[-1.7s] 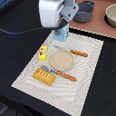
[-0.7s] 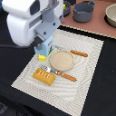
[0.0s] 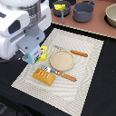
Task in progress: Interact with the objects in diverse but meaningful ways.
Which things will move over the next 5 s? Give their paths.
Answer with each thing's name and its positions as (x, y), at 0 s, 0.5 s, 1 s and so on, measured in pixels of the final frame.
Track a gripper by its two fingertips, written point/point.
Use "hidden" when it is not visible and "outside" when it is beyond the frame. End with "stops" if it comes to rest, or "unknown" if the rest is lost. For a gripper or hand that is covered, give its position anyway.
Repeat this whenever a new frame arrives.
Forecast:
light blue milk carton: (32, 54) (30, 57) (28, 60) (26, 66) (25, 69) (24, 71) stops
gripper: (25, 53)/(35, 45) (23, 55)/(32, 48) (23, 60)/(32, 52) (22, 66)/(30, 58) (20, 71)/(29, 64) (17, 75)/(29, 64) (19, 71)/(33, 59) (23, 61)/(37, 49) (31, 54)/(43, 42) (34, 48)/(49, 39) (35, 46)/(52, 40)

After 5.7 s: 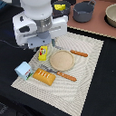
yellow butter box: (43, 53) (43, 53) (43, 53) (43, 53) (43, 53) (43, 53) (41, 54) (41, 54) (41, 46) (42, 34) (52, 24)
gripper: (36, 47)/(52, 43) (36, 49)/(52, 45) (35, 51)/(50, 47) (35, 53)/(49, 49) (34, 54)/(48, 51) (34, 56)/(48, 52) (36, 55)/(46, 53) (38, 55)/(44, 53) (39, 49)/(45, 48) (38, 35)/(45, 33) (49, 25)/(54, 23)

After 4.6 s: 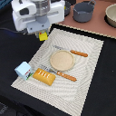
yellow butter box: (42, 33) (53, 23) (57, 20) (57, 21) (56, 22) (57, 25) (57, 28) (56, 32) (55, 36) (55, 37) (55, 38)
gripper: (39, 34)/(46, 32) (50, 25)/(55, 22) (56, 22)/(60, 19) (57, 23)/(60, 19) (58, 24)/(59, 20) (59, 25)/(58, 21) (59, 29)/(58, 25) (58, 33)/(57, 29) (57, 37)/(56, 32) (56, 39)/(56, 34) (57, 41)/(57, 31)

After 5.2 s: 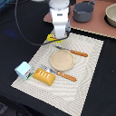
gripper: (60, 37)/(59, 27) (64, 27)/(62, 18) (66, 24)/(65, 16) (66, 30)/(65, 21) (61, 42)/(63, 31) (55, 55)/(59, 43) (48, 68)/(54, 54) (43, 76)/(50, 62) (41, 79)/(49, 65) (38, 80)/(49, 68) (36, 79)/(51, 70)

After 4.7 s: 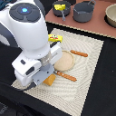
toy bread loaf: (44, 77) (44, 77) (44, 77) (44, 77) (44, 77) (44, 77) (44, 77) (44, 77) (44, 78) (44, 79) (46, 81)
gripper: (38, 80)/(50, 69) (33, 79)/(50, 70) (31, 78)/(48, 69) (33, 78)/(48, 67) (35, 80)/(47, 67) (38, 81)/(50, 68) (40, 83)/(51, 70) (40, 84)/(52, 71) (41, 82)/(50, 73) (42, 82)/(49, 74) (43, 86)/(51, 77)

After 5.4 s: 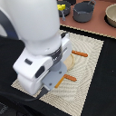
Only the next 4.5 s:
toy bread loaf: (51, 77) (64, 64) (68, 58) (71, 52) (66, 55) (63, 57) (63, 58) (62, 59) (62, 60) (62, 61)
gripper: (47, 82)/(55, 73) (63, 69)/(69, 60) (72, 58)/(76, 50) (72, 54)/(76, 47) (67, 56)/(71, 48) (64, 58)/(68, 51) (63, 59)/(67, 52) (63, 60)/(67, 53) (62, 61)/(66, 54) (63, 61)/(67, 54)

